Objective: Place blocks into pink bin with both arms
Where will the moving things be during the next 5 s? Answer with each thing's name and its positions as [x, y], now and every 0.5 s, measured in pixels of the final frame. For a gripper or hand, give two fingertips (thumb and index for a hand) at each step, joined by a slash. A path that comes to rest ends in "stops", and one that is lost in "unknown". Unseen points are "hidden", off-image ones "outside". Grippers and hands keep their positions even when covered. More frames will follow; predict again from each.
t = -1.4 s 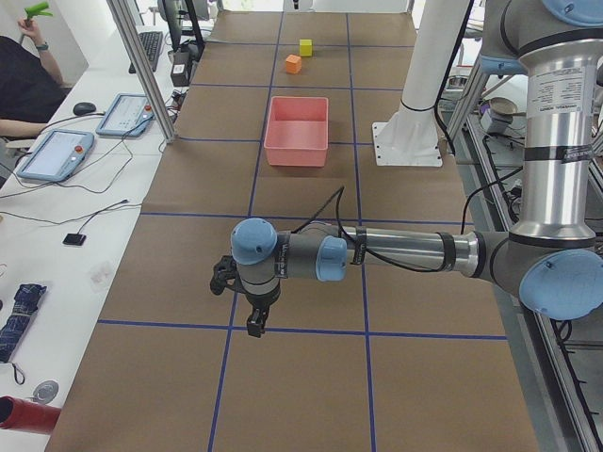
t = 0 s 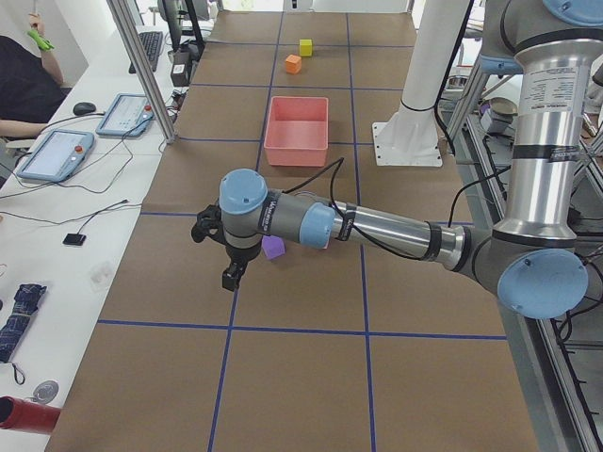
pink block: [320, 235] [320, 235] [320, 235] [320, 235] [320, 235] [321, 231] [321, 220] [320, 207] [308, 147] [301, 100] [306, 81]
green-handled reacher tool: [39, 33] [44, 31] [49, 29] [54, 27] [45, 32] [41, 33] [46, 29] [50, 25] stops
human hand: [31, 21]/[33, 14] [34, 20]/[36, 13] [38, 20]/[39, 12] [41, 19]/[42, 11] [41, 21]/[44, 14] [40, 23]/[44, 16] [39, 23]/[42, 16] [42, 20]/[44, 14] stops
robot's left gripper: [237, 287]/[253, 258] [253, 243]/[260, 214] [288, 239]/[291, 214] [305, 238]/[307, 215] [311, 239]/[314, 217] [316, 243]/[319, 222] [318, 239]/[320, 225] [317, 213]/[318, 199] [303, 158]/[303, 145] [300, 101]/[298, 89] [305, 84]/[302, 73]
robot's right gripper: [295, 10]/[295, 3] [295, 10]/[295, 2] [295, 10]/[295, 3] [294, 9]/[294, 2] [294, 10]/[295, 3] [295, 10]/[295, 3] [294, 9]/[294, 2] [287, 5]/outside [288, 17]/[286, 10] [289, 30]/[291, 24] [290, 53]/[294, 47]

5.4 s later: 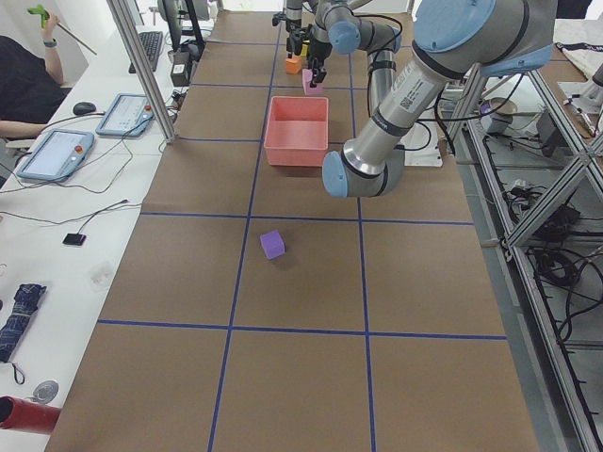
pink block: [313, 82] [315, 84] [318, 87] [315, 108] [313, 129] [312, 135] [312, 135] [312, 135] hidden hidden [312, 135]
orange block: [293, 64] [293, 64] [293, 64] [292, 62] [291, 60] [286, 57] [279, 54] [276, 54] [284, 73] [289, 86] [291, 93]
robot's left gripper: [313, 89]/[309, 78] [315, 91]/[312, 81] [317, 93]/[314, 83] [318, 97]/[315, 87] [320, 97]/[314, 80] [308, 91]/[304, 73] [283, 119]/[286, 104] [273, 159]/[279, 143] [266, 192]/[271, 174] [262, 212]/[263, 193] [259, 225]/[256, 204]
robot's right gripper: [290, 60]/[294, 53] [292, 65]/[295, 58] [294, 68]/[298, 60] [293, 68]/[297, 61] [291, 65]/[294, 59] [285, 51]/[289, 48] [278, 44]/[282, 43] [275, 57]/[277, 53] [285, 82]/[285, 75] [293, 96]/[291, 89] [293, 98]/[291, 90]

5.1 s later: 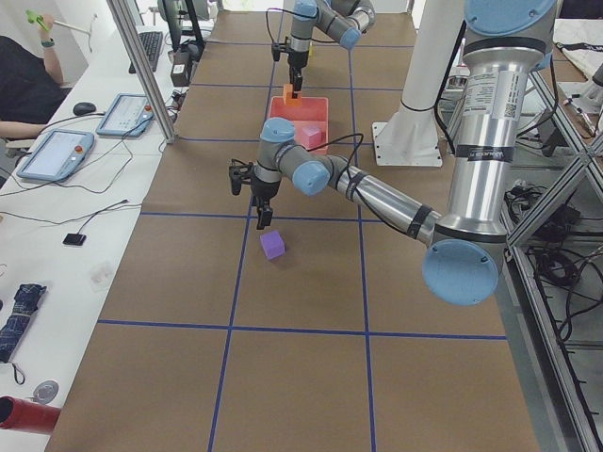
purple block: [272, 244] [272, 244] [272, 243] [271, 238] [271, 233] [268, 210] [263, 168] [267, 150] [270, 132] [275, 119] [282, 113]
orange block: [291, 95] [289, 116] [288, 130] stops
green-handled reacher tool: [59, 25] [57, 21] [56, 18] [57, 18] [58, 18] [57, 21] [64, 29] [56, 26] [48, 22] [42, 21] [38, 22]
robot's left gripper: [260, 229]/[255, 207] [269, 237]/[263, 217] [278, 246]/[273, 227] [274, 254]/[269, 235] [271, 248]/[268, 236] [269, 223]/[266, 211] [263, 174]/[259, 163] [265, 142]/[260, 132] [273, 132]/[267, 121] stops
robot's right gripper: [293, 98]/[291, 89] [293, 96]/[290, 85] [288, 89]/[285, 79] [280, 79]/[279, 69] [274, 56]/[272, 47] [281, 34]/[276, 25] [298, 25]/[295, 16] [303, 30]/[302, 23] [303, 39]/[302, 32] [304, 44]/[303, 37] [307, 50]/[305, 43]

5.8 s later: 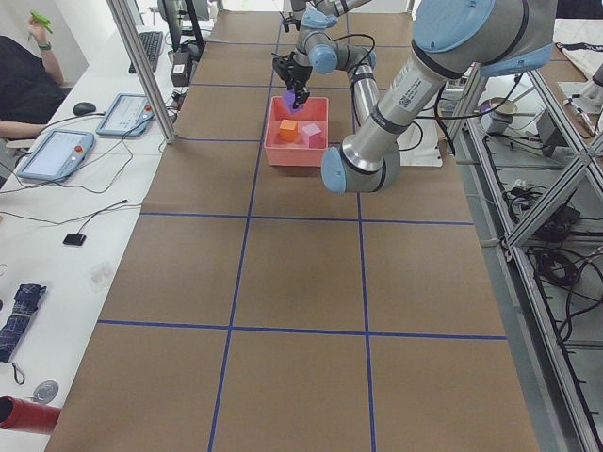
purple block: [293, 102] [300, 112] [302, 117] stops
yellow block: hidden hidden hidden hidden hidden [279, 56] [291, 91] [297, 111] [297, 126] [298, 142] [298, 143]
human hand: [28, 25]/[33, 19] [24, 26]/[29, 19] [21, 26]/[27, 18] [21, 25]/[25, 18] [21, 25]/[24, 17] [20, 25]/[22, 17] [19, 25]/[21, 18] [18, 26]/[21, 18] stops
robot's left gripper: [294, 110]/[288, 100] [303, 103]/[296, 90] [304, 100]/[295, 84] [291, 99]/[287, 83] [257, 136]/[260, 122] [238, 188]/[248, 172] [230, 249]/[244, 229] [228, 275]/[242, 253] [231, 272]/[245, 249] [230, 272]/[245, 249] [234, 281]/[247, 258]
robot's right gripper: [309, 54]/[307, 46] [307, 54]/[305, 48] [299, 49]/[297, 44] [282, 30]/[281, 27] [270, 28]/[271, 25] [276, 60]/[278, 56] [292, 96]/[293, 91] [296, 115]/[297, 110] [299, 118]/[299, 112] [298, 110]/[299, 102] [279, 72]/[280, 61]

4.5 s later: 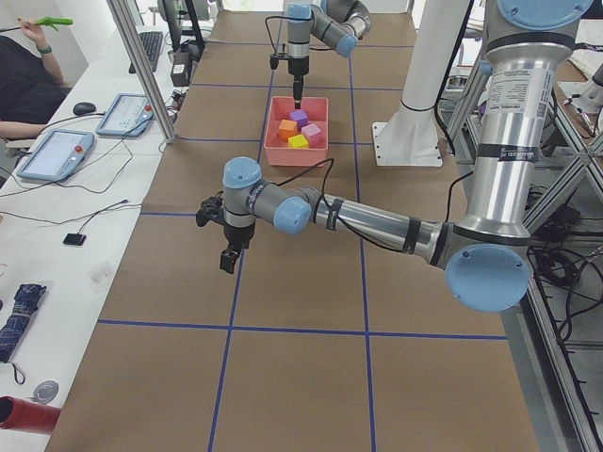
green-handled reacher tool: [37, 24] [37, 26] [38, 29] [38, 32] [38, 35] [37, 36] [37, 36] [36, 34] stops
human hand: [21, 26]/[23, 19] [21, 29]/[24, 22] [22, 32]/[25, 25] stops
robot's left gripper: [230, 272]/[245, 249] [234, 282]/[247, 259] [229, 312]/[244, 285] [241, 331]/[254, 299] [250, 341]/[262, 308] [251, 341]/[262, 308] [250, 340]/[262, 307] [248, 341]/[260, 307] stops
robot's right gripper: [296, 107]/[298, 99] [277, 67]/[278, 57] [277, 27]/[275, 19] [292, 15]/[290, 10] [296, 12]/[294, 5] [296, 8]/[295, 2] stops

